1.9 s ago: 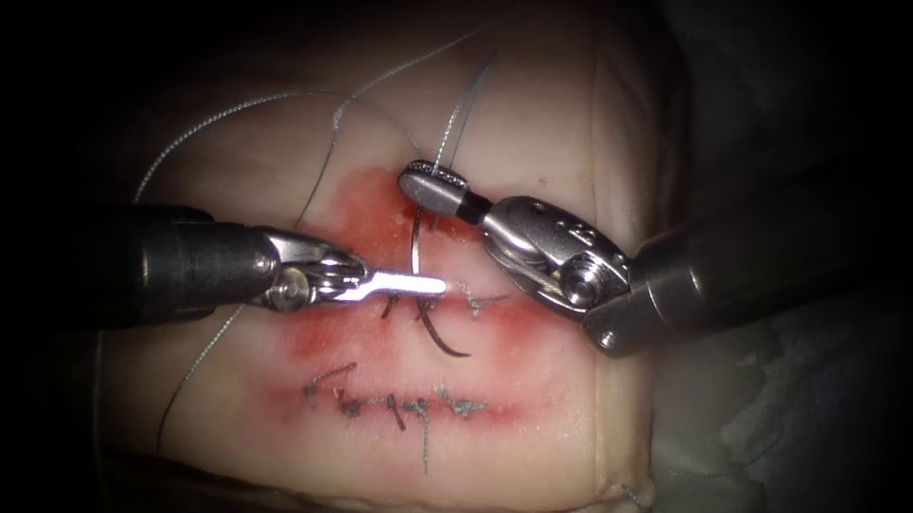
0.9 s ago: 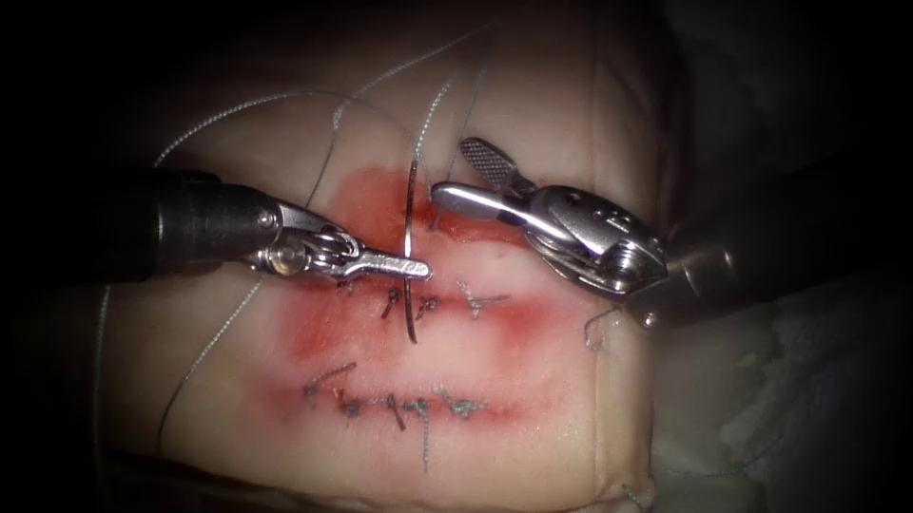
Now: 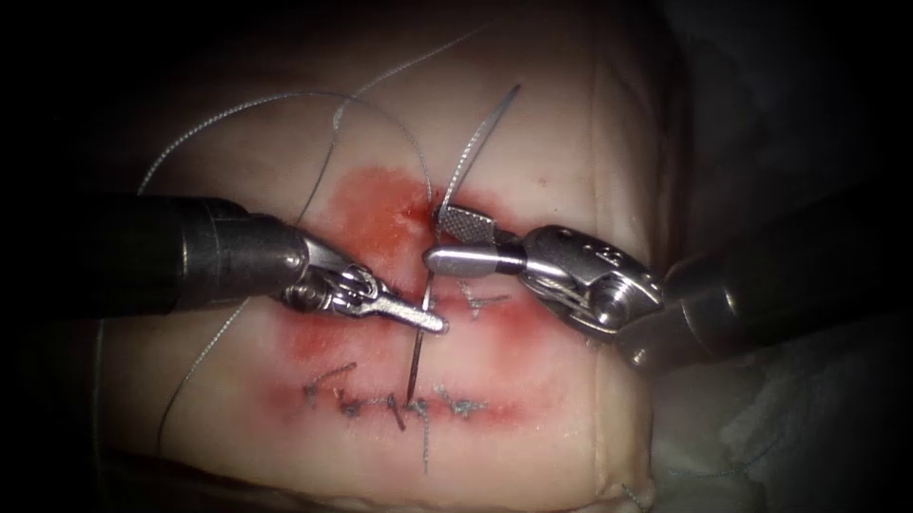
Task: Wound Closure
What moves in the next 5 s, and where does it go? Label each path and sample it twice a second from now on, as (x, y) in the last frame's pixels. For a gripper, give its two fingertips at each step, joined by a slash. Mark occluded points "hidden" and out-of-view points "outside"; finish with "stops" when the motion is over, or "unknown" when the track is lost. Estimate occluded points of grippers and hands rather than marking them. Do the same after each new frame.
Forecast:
curved suture needle: (425, 313) (427, 318) (440, 280) (458, 157) (455, 136) (469, 130) (459, 137) (449, 144) (453, 147) (470, 136) (466, 133)
grey braided suture thread: (292, 198) (294, 200) (298, 195) (313, 183) (312, 181) (324, 190) (315, 188) (305, 186) stops
left gripper: (447, 323)/(442, 329) (447, 328)/(442, 333) (410, 241)/(404, 270) (373, 214)/(371, 221) (420, 234)/(417, 241) (438, 215)/(435, 219) (432, 222)/(429, 225) (427, 228)/(423, 231) (414, 231)/(409, 234) (428, 223)/(423, 227) (440, 221)/(435, 225)
right gripper: (427, 259)/(437, 215) (419, 256)/(422, 241) (437, 218)/(441, 201) (475, 87)/(483, 73) (474, 67)/(479, 59) (488, 58)/(494, 50) (471, 67)/(475, 55) (455, 76)/(457, 61) (448, 85)/(451, 68) (457, 80)/(461, 62) (451, 79)/(456, 62)

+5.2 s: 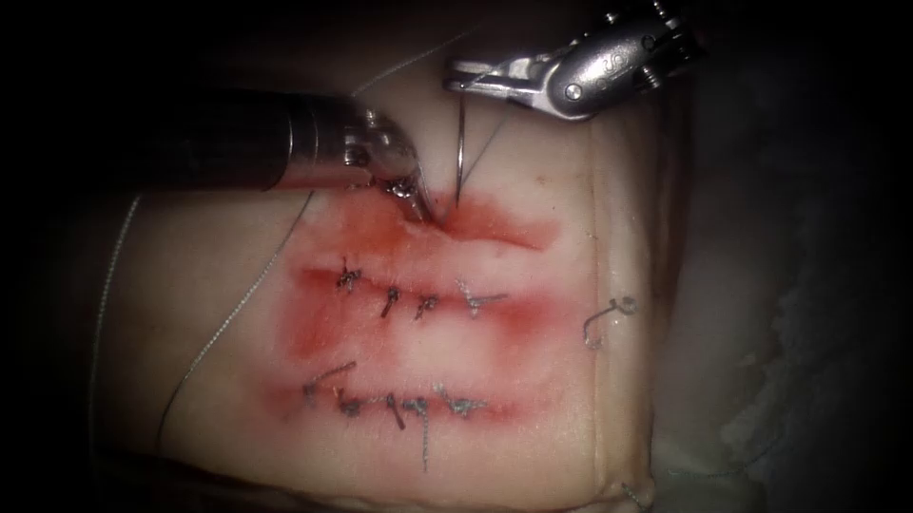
curved suture needle: (461, 135) (455, 148) (435, 167) (427, 177) (422, 185) (421, 191) (422, 200) (421, 207) (422, 207) (426, 194) (424, 188)
left gripper: (438, 224)/(432, 227) (415, 218)/(408, 222) (414, 219)/(407, 224) (410, 223)/(403, 227) (407, 227)/(400, 231) (407, 230)/(400, 234) (407, 231)/(400, 236) (406, 233)/(399, 237) (407, 230)/(400, 235) (400, 220)/(393, 224) (388, 215)/(381, 219)
right gripper: (445, 83)/(449, 66) (434, 101)/(437, 81) (407, 115)/(409, 94) (399, 127)/(400, 106) (392, 135)/(393, 113) (389, 140)/(390, 119) (387, 151)/(387, 130) (384, 161)/(384, 141) (385, 161)/(386, 141) (390, 147)/(392, 126) (392, 141)/(395, 119)

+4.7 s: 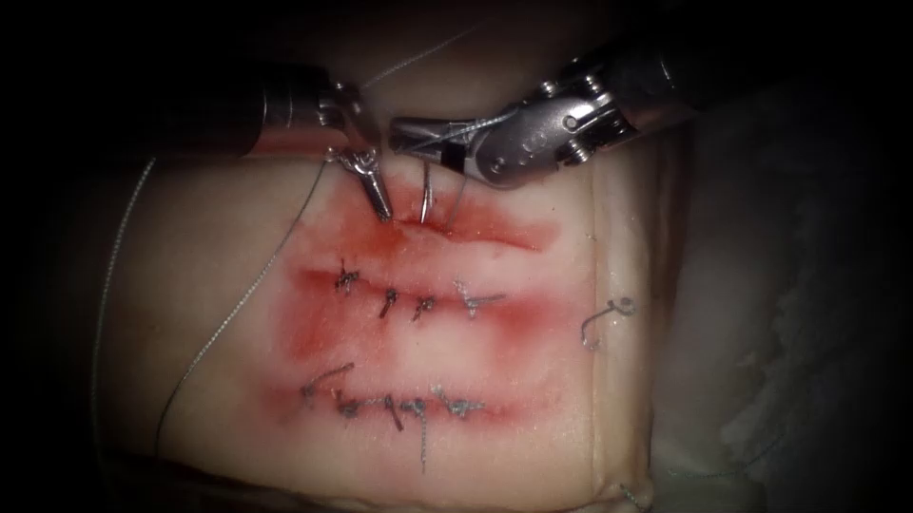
curved suture needle: (425, 190) (424, 187) (429, 177) (427, 178) (426, 178) (428, 170) stops
left gripper: (391, 215)/(384, 219) (387, 215)/(379, 219) (382, 217)/(375, 221) (380, 218)/(373, 222) (378, 218)/(370, 222) (375, 218)/(368, 223) (375, 220)/(368, 224) stops
right gripper: (391, 144)/(394, 121) (392, 138)/(397, 117) (399, 127)/(404, 107) (402, 128)/(406, 108) (405, 126)/(409, 106) (410, 113)/(417, 93) (411, 113)/(419, 95) (415, 110)/(423, 92) (419, 107)/(429, 90) stops

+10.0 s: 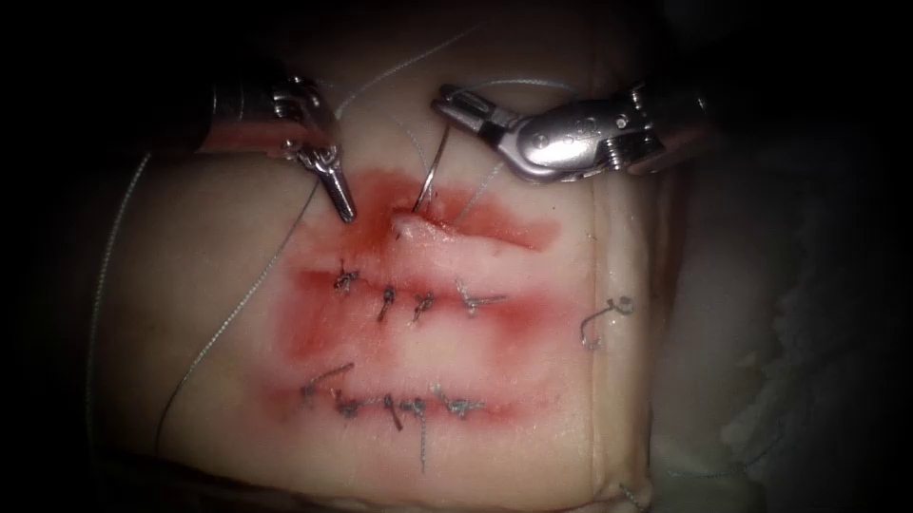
curved suture needle: (432, 170) (428, 177) (424, 184) (416, 195) (408, 205) (407, 210) (405, 212) (404, 212) (402, 213) (374, 215) hidden
grey braided suture thread: (312, 175) (315, 177) (318, 178) (319, 182) (320, 182) (318, 181) (314, 184) (314, 185) (316, 190) (321, 213) (329, 222)
left gripper: (354, 218)/(347, 222) (337, 250)/(314, 266) (320, 282)/(281, 311) (336, 247)/(299, 293) (377, 203)/(343, 271) (410, 197)/(382, 264) (415, 192)/(381, 272) (412, 191)/(377, 276) (405, 247)/(396, 270) (404, 249)/(395, 268) outside
right gripper: (435, 104)/(444, 88) (437, 110)/(446, 96) (438, 117)/(448, 104) (427, 139)/(438, 127) (415, 158)/(424, 148) (410, 166)/(419, 157) (409, 168)/(418, 160) (409, 169)/(418, 160) (411, 171)/(427, 156) (399, 185)/(445, 143) (420, 143)/(471, 98)

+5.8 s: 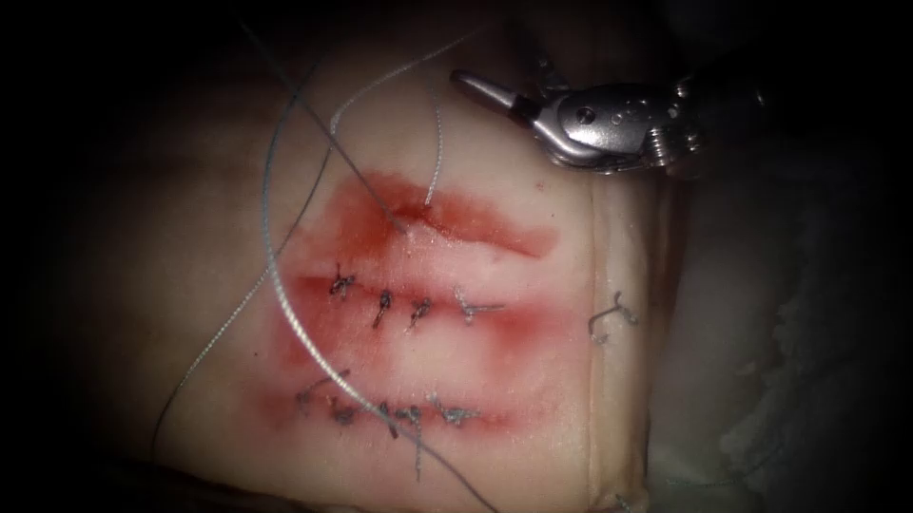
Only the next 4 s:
curved suture needle: hidden hidden hidden (270, 50) (283, 93) (226, 185) hidden hidden hidden
grey braided suture thread: (341, 237) (344, 217) (409, 218) (409, 247) (409, 280) (366, 306) (330, 302) (317, 283) (304, 265)
left gripper: outside outside outside outside (330, 21)/(340, 37) (266, 95)/(270, 109) outside outside outside
right gripper: (452, 76)/(512, 24) (454, 78)/(512, 27) (454, 83)/(514, 34) (465, 101)/(491, 76) (445, 116)/(456, 103) (411, 184)/(417, 173) (387, 224)/(392, 213) (369, 220)/(373, 209) (352, 216)/(353, 206)

